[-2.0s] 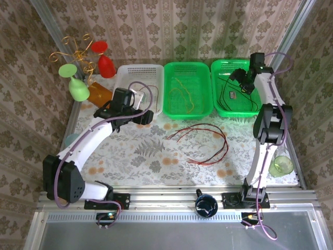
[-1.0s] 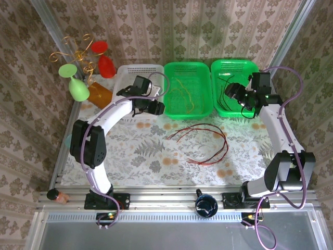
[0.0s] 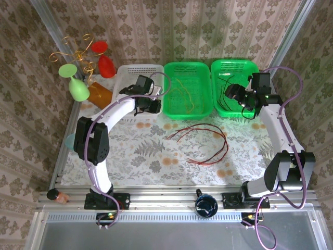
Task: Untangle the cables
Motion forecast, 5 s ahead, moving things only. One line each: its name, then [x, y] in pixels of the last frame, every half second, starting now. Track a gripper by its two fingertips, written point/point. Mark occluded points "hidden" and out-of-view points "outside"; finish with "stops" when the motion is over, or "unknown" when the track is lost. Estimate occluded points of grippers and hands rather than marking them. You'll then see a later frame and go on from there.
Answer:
red cable: [207, 144] [207, 144] [207, 144] [207, 144] [207, 144] [207, 144] [207, 145] [206, 142] [211, 125] [216, 104] [206, 83]
orange-red cable: [206, 143] [206, 143] [206, 143] [206, 143] [206, 143] [206, 143] [206, 143] [204, 141] [210, 125] [216, 104] [206, 85]
red cable: [208, 143] [208, 143] [208, 143] [208, 143] [208, 143] [208, 143] [208, 143] [206, 143] [196, 139] [190, 138] [190, 139]
black cable: [208, 141] [208, 141] [208, 141] [208, 141] [208, 141] [208, 141] [207, 142] [206, 142] [196, 139] [190, 137] [190, 138]
red cable: [148, 96] [146, 96] [144, 95] [142, 95] stops
robot's left gripper: [158, 109]/[159, 109] [155, 108]/[155, 108] [149, 105]/[156, 106] [145, 97]/[154, 99] [149, 121]/[158, 125] [149, 122]/[158, 125] [149, 122]/[158, 125] [147, 117]/[156, 120] [142, 104]/[152, 107] [141, 105]/[152, 108] [145, 92]/[155, 94]
robot's right gripper: [228, 92]/[241, 100] [229, 92]/[242, 100] [229, 93]/[242, 101] [216, 114]/[230, 120] [198, 142]/[212, 142] [190, 162]/[199, 158] [189, 160]/[194, 157] [197, 146]/[197, 146] [218, 99]/[218, 99] [225, 61]/[225, 60] [216, 51]/[216, 51]

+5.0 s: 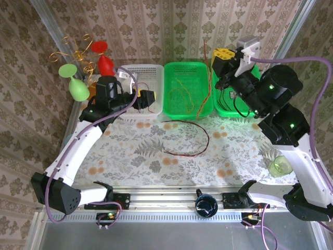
red cable: [206, 83] [189, 100] [179, 110] [179, 113] [179, 113] [178, 113] [177, 116] stops
orange-red cable: [206, 85] [190, 101] [180, 111] [180, 113] [180, 113] [180, 113] [177, 116] stops
robot's left gripper: [145, 91]/[155, 93] [155, 80]/[162, 83] [172, 76]/[175, 80] [170, 77]/[174, 83] [172, 80]/[177, 86] [173, 80]/[177, 85] [176, 81]/[177, 82] [176, 82]/[176, 82] [173, 83]/[173, 83] stops
robot's right gripper: [215, 51]/[216, 51] [193, 60]/[194, 60] [186, 69]/[187, 69] [183, 70]/[183, 69] [178, 70]/[178, 70] [177, 69]/[177, 69] [171, 74]/[171, 74] [177, 72]/[183, 71] [183, 70]/[188, 73] [169, 71]/[173, 75] [168, 69]/[173, 74]

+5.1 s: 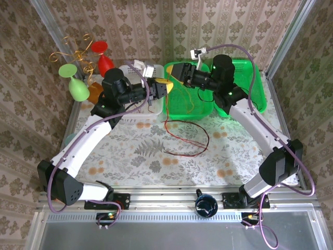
red cable: [176, 118] [176, 109] [176, 101] [166, 94] [148, 93] [124, 108] [106, 120] [108, 90] [127, 67] [137, 72] [141, 78]
orange-red cable: [177, 118] [183, 110] [189, 102] [199, 95] [214, 94] [241, 109] [261, 123] [245, 113] [240, 110] [241, 114] [242, 116]
robot's left gripper: [172, 84]/[172, 84] [172, 85]/[172, 85] [160, 77]/[160, 77] [140, 72]/[140, 72] [101, 78]/[101, 78] [75, 91]/[75, 91] [72, 94]/[72, 94] [90, 66]/[90, 66] [95, 21]/[95, 21] outside [137, 77]/[137, 77]
robot's right gripper: [167, 69]/[171, 73] [170, 74]/[170, 74] [198, 71]/[198, 71] [240, 71]/[240, 71] [264, 79]/[264, 79] [287, 90]/[287, 90] [287, 95]/[288, 95] [280, 78]/[280, 78] [269, 85]/[269, 85] [268, 87]/[269, 87] [267, 88]/[268, 88]

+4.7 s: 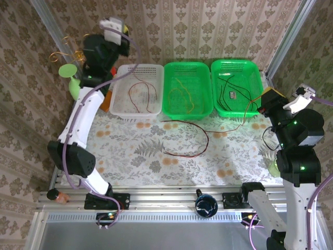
red cable: [142, 74] [140, 81] [138, 88] [137, 90] stops
orange-red cable: [241, 116] [242, 116] [242, 116] [242, 116] [241, 116] [238, 113] [226, 101] [214, 89] [175, 76] [140, 74] [133, 76]
robot's left gripper: [125, 27]/[125, 27] [141, 90]/[141, 90] [138, 93]/[148, 96] [151, 71]/[164, 82] [207, 103]/[209, 118] [234, 116]/[234, 130] [241, 129]/[241, 129] [231, 106]/[231, 106] [193, 60]/[194, 60] [135, 49]/[135, 49] [134, 79]/[134, 79]
robot's right gripper: [268, 88]/[269, 88] [267, 88]/[268, 88] [266, 90]/[267, 90] [264, 88]/[264, 88] [265, 85]/[265, 85] [263, 84]/[263, 85] [262, 84]/[262, 85] [264, 81]/[279, 89] [267, 83]/[284, 92] [266, 83]/[282, 92] [265, 83]/[281, 92]

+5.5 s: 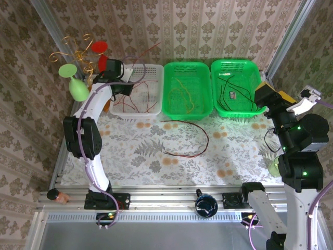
orange-red cable: [134, 79] [133, 89] [135, 89] [137, 90] [138, 91] [141, 93] [144, 94] [144, 94] [144, 93] [142, 95] [142, 96]
robot's left gripper: [128, 88]/[128, 88] [129, 101]/[129, 101] [128, 104]/[128, 104] [133, 107]/[135, 108] [128, 103]/[136, 106] [138, 101]/[148, 105] [144, 100]/[155, 104] [146, 100]/[157, 104] [136, 92]/[148, 95] [132, 113]/[145, 116] [128, 120]/[141, 122]
robot's right gripper: [264, 83]/[279, 91] [263, 83]/[278, 91] [260, 81]/[275, 89] [260, 81]/[275, 90] [260, 81]/[275, 90] [261, 82]/[276, 90] [260, 83]/[275, 91] [256, 87]/[271, 95] [221, 113]/[234, 118] [185, 138]/[197, 129] [177, 152]/[179, 145]

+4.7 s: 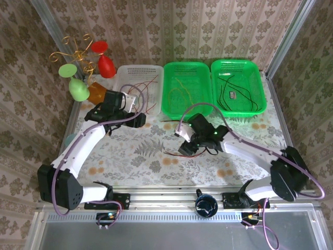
red cable: [190, 139] [190, 139] [189, 139] [188, 138] [186, 136] [183, 133] [183, 131] [182, 129] [182, 127] [179, 123] [174, 116]
black cable: [190, 138] [190, 138] [189, 137] [189, 136] [187, 134] [185, 130] [185, 129] [185, 127] [184, 125] [183, 121] [190, 116]
robot's left gripper: [131, 116]/[144, 119] [127, 122]/[139, 124] [123, 123]/[135, 124] [121, 123]/[133, 124] [129, 114]/[140, 117] [149, 113]/[157, 119] [165, 116]/[170, 123] [159, 112]/[167, 115] [164, 112]/[171, 111] [172, 109]/[172, 109] [157, 99]/[157, 99]
robot's right gripper: [180, 148]/[186, 139] [176, 154]/[178, 148] [176, 159]/[177, 151] [175, 155]/[175, 155] [173, 140]/[173, 140] [180, 127]/[180, 126] [180, 124]/[180, 124] [181, 118]/[181, 117] [181, 113]/[182, 113] [184, 111]/[184, 111] [211, 105]/[211, 105]

